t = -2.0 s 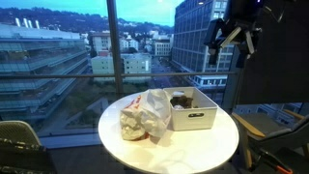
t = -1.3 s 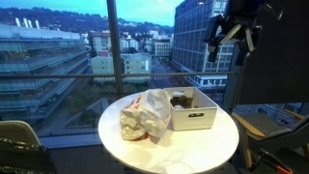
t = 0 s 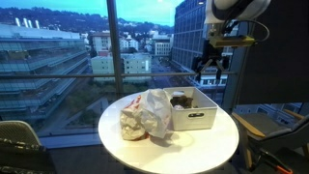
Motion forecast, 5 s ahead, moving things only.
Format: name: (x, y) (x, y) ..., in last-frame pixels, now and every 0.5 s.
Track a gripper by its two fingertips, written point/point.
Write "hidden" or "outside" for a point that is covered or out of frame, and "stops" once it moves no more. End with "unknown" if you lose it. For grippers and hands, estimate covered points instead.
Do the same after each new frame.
brown plush toy: (185, 103) (185, 103) (185, 103) (185, 103) (185, 103) (185, 103) (185, 103) (185, 104) (186, 104) (185, 98) (188, 96)
gripper: (217, 79)/(199, 81) (207, 76)/(193, 79) (201, 82)/(189, 84) (196, 91)/(184, 91) (196, 94)/(185, 94) (195, 98)/(184, 99) (195, 99)/(185, 100) (194, 103)/(186, 103) (191, 106)/(188, 106) (189, 96)/(187, 95) (197, 83)/(195, 84)

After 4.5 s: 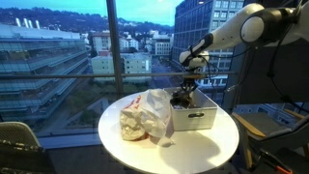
brown plush toy: (185, 98) (187, 97) (190, 95) (189, 96) (180, 98) (174, 100) (167, 103) (162, 104) (158, 105) (153, 106) (151, 115)
gripper: (189, 97)/(187, 96) (196, 84)/(194, 85) (201, 79)/(198, 81) (195, 89)/(193, 91) (183, 91)/(182, 93) (175, 94)/(174, 95) (167, 96)/(165, 98) (166, 99)/(164, 100) (158, 100)/(156, 102) (151, 103)/(150, 104) (153, 98)/(146, 102)

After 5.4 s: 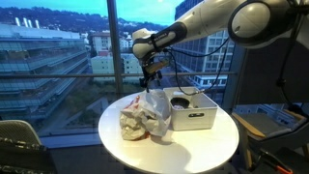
black bowl: (180, 103) (180, 103) (180, 103) (180, 103) (180, 103) (180, 103) (180, 103) (179, 102) (184, 100) (188, 96) (193, 93)
gripper: (159, 86)/(149, 92) (175, 76)/(163, 80) (193, 81)/(181, 81) (194, 94)/(183, 91) (194, 101)/(184, 98) (194, 106)/(183, 103) (192, 108)/(186, 106) (189, 105)/(188, 105) (190, 104)/(189, 104) (198, 100)/(197, 100) (203, 87)/(202, 87)

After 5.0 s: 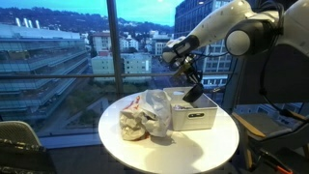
black bowl: (193, 93) (188, 90) (182, 93) (173, 99) (165, 104) (158, 106) (154, 106) (153, 112) stops
gripper: (203, 87)/(202, 87) (200, 78)/(199, 78) (191, 81)/(191, 82) (183, 89)/(183, 89) (174, 96)/(174, 96) (164, 101)/(164, 101) (158, 103)/(158, 103) (160, 104)/(155, 105) (167, 93)/(155, 96) (186, 87)/(173, 89) (198, 98)/(185, 98)

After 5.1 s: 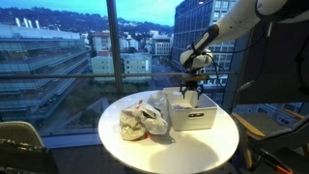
small dark block: (190, 108) (190, 108) (190, 108) (189, 106) (180, 94) (168, 94) (162, 105) hidden hidden hidden hidden
gripper: (198, 99)/(185, 99) (197, 109)/(185, 106) (197, 113)/(186, 110) (194, 110)/(187, 108) (184, 95)/(177, 94) (172, 95)/(163, 95) (166, 108)/(159, 109) (157, 105)/(150, 107) (157, 99)/(146, 102) (167, 88)/(155, 91) (192, 89)/(179, 91)

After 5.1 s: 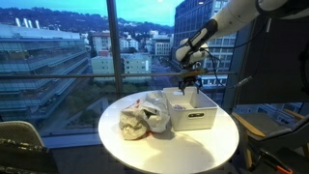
multicoloured plush doll: (186, 112) (186, 112) (186, 112) (186, 112) (187, 110) (186, 105) (186, 102) (187, 107) (188, 110) stops
gripper: (198, 93)/(185, 95) (204, 107)/(191, 108) (204, 117)/(191, 119) (202, 117)/(195, 118) (199, 115)/(197, 115) (193, 100)/(192, 100) (187, 87)/(186, 87) (190, 93)/(186, 93) (193, 93)/(182, 93) (193, 100)/(180, 100) (191, 105)/(179, 104)

